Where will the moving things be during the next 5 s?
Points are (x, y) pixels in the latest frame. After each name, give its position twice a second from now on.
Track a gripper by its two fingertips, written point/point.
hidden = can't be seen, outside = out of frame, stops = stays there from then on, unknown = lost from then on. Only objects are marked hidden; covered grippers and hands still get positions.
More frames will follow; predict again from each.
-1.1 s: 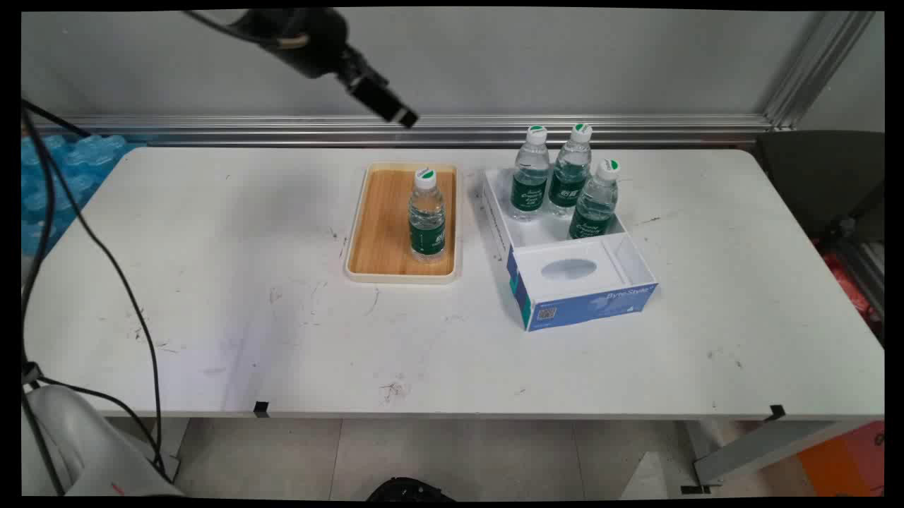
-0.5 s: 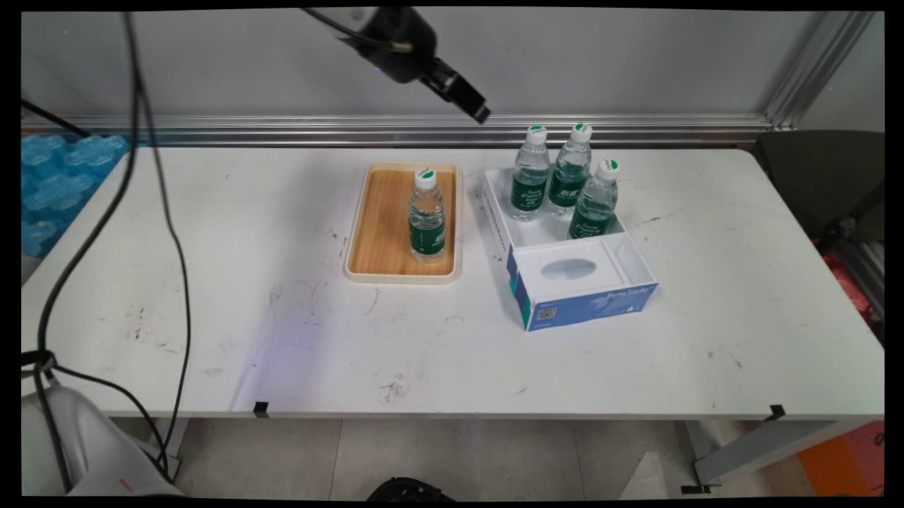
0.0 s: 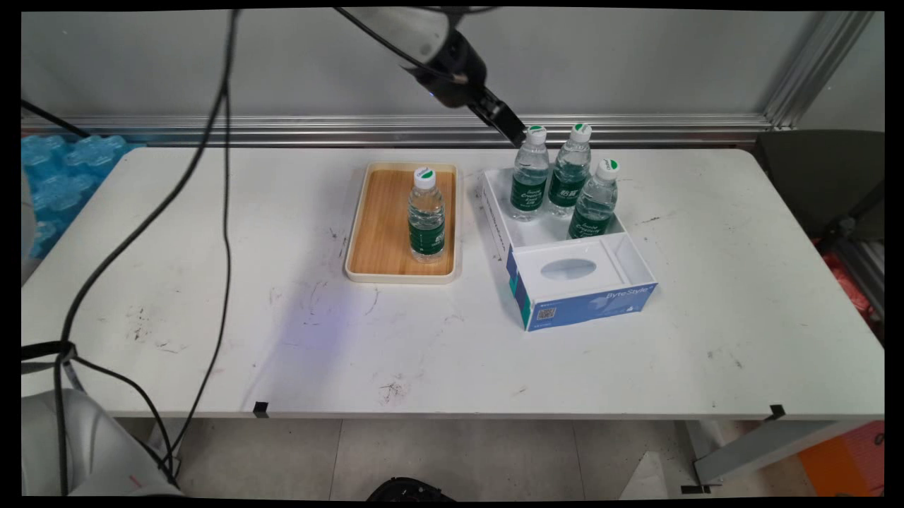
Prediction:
water bottle with green label: (530, 175) (530, 175) (530, 175) (530, 174) (532, 162) (520, 136) (497, 104) (474, 73) (445, 63) (430, 87) (427, 120)
black robot gripper: (520, 143)/(525, 130) (533, 165)/(537, 147) (541, 174)/(543, 153) (543, 175)/(545, 157) (544, 164)/(547, 148) (532, 138)/(534, 123) (509, 105)/(512, 92) (486, 72)/(489, 60) (457, 63)/(460, 52) (439, 92)/(443, 80) (431, 127)/(438, 113)

